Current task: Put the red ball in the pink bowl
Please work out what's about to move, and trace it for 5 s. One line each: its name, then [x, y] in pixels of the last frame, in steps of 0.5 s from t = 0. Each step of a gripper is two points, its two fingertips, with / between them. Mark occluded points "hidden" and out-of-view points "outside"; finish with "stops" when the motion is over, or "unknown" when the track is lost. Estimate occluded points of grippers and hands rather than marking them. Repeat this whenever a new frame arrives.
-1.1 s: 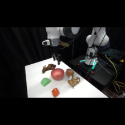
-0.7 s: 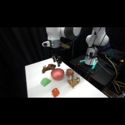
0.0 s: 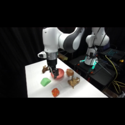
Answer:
red speckled ball: [55, 92] [55, 92] [55, 92] [55, 88] [54, 84] [54, 80] [54, 74] [54, 67] [55, 67] [57, 71] [57, 73]
gripper: [51, 72]/[55, 78] [50, 80]/[54, 86] [53, 85]/[57, 92] [56, 90]/[58, 94] [56, 91]/[57, 91] [55, 79]/[55, 79] [54, 68]/[54, 68] [55, 65]/[55, 65] [56, 67]/[56, 68] [57, 68]/[57, 69] [56, 64]/[57, 68]

